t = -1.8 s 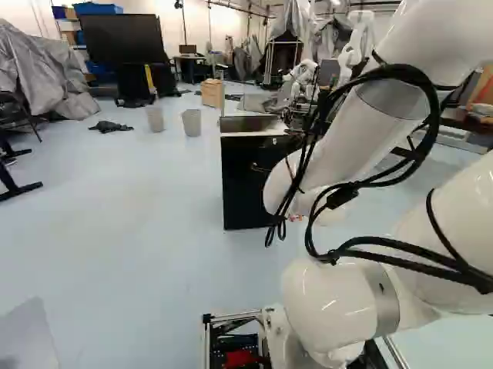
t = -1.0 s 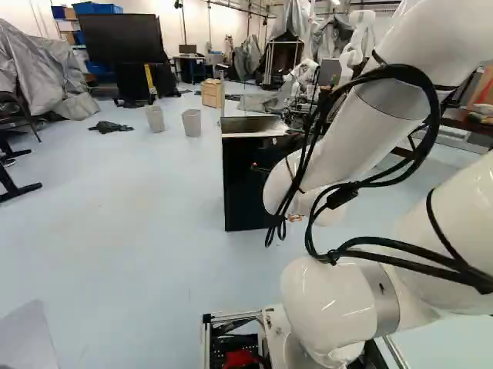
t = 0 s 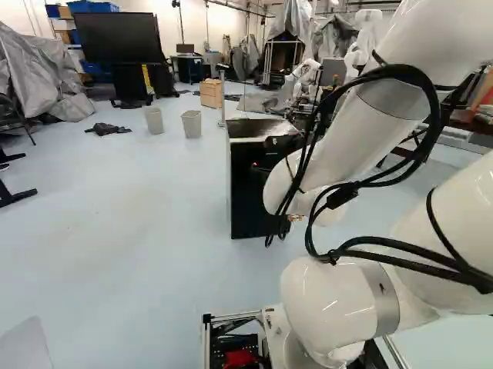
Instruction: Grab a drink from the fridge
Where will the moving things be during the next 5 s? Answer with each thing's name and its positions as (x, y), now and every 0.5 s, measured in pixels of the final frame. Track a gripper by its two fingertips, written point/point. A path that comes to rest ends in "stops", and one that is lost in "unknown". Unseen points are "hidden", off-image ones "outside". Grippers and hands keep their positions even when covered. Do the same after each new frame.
black mini fridge door: (266, 191) (272, 195) (279, 198) (286, 201) stops
robot's right gripper: (255, 165)/(288, 164) (255, 165)/(288, 164) (255, 165)/(288, 164) (255, 165)/(288, 164) (255, 165)/(288, 164) (255, 158)/(287, 161) (251, 154)/(283, 158) (248, 151)/(279, 156) (247, 149)/(279, 154) (249, 151)/(280, 156) (251, 157)/(282, 163)

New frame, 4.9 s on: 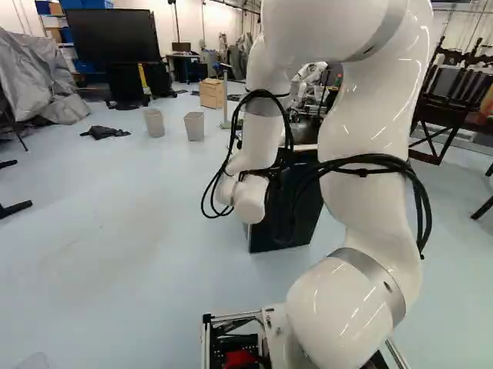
robot's right gripper: (250, 156)/(281, 161) (253, 162)/(283, 168) (255, 163)/(284, 171) (254, 162)/(282, 171) (249, 159)/(276, 169) (248, 157)/(273, 169) (251, 155)/(274, 168) (251, 154)/(274, 168) (253, 154)/(276, 168) (255, 156)/(277, 170) (256, 158)/(278, 172)

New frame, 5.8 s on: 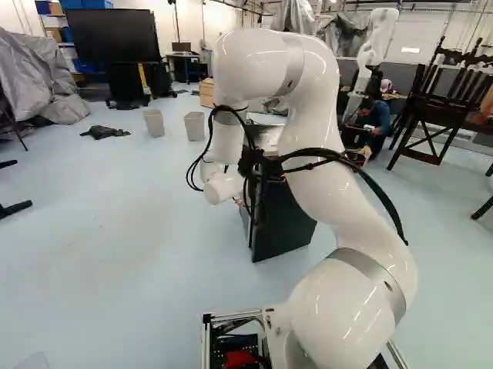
black mini fridge door: (290, 207) (294, 214) (294, 214) (294, 214) (298, 218) (304, 221) (307, 224) (314, 227) (325, 229) (336, 230) (347, 231)
robot's right gripper: (262, 161)/(285, 175) (265, 165)/(290, 179) (270, 170)/(297, 183) (275, 176)/(304, 188) (280, 182)/(313, 192) (290, 182)/(325, 192) (301, 182)/(336, 195) (316, 190)/(352, 206) (333, 197)/(369, 217) (353, 201)/(387, 227) (371, 203)/(400, 233)

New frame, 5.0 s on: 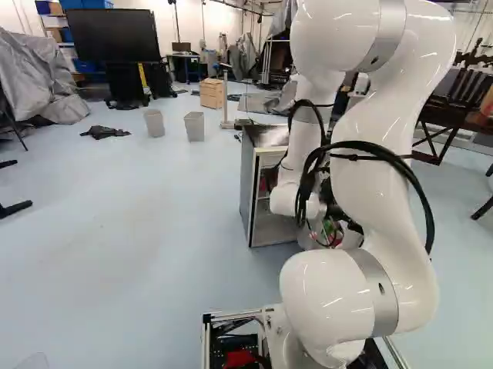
black mini fridge door: (347, 231) (356, 229) (363, 227) stops
robot's right gripper: (371, 203)/(400, 233) (388, 202)/(410, 233) (403, 200)/(419, 232) (418, 198)/(429, 230) (416, 196)/(431, 228) (397, 189)/(425, 218) (372, 183)/(406, 207) (342, 176)/(378, 193) (322, 170)/(356, 182) (301, 172)/(333, 179) (281, 177)/(311, 180)

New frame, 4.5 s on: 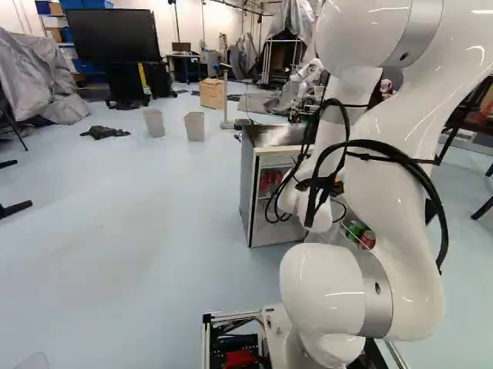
robot's right gripper: (301, 172)/(333, 179) (281, 177)/(311, 180) (269, 182)/(297, 183) (265, 187)/(292, 188) (265, 191)/(291, 191) (268, 189)/(293, 190) (270, 187)/(295, 188) (271, 185)/(296, 186) (273, 182)/(296, 183) (272, 184)/(294, 183) (269, 186)/(290, 184)

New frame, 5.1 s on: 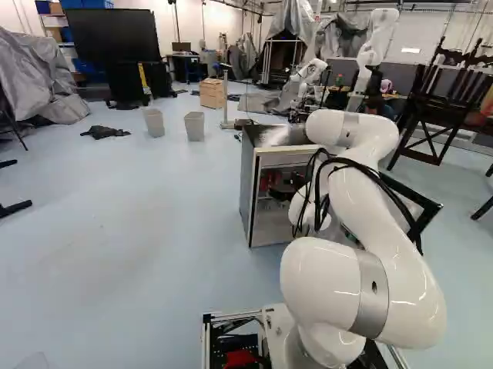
robot's right gripper: (268, 186)/(288, 184) (262, 188)/(281, 184) (260, 185)/(279, 180) (259, 182)/(277, 176) (257, 181)/(275, 175) (256, 182)/(273, 175) (258, 180)/(268, 176) (262, 177)/(263, 177) (262, 177)/(263, 177) (257, 181)/(270, 175) (256, 183)/(273, 176)

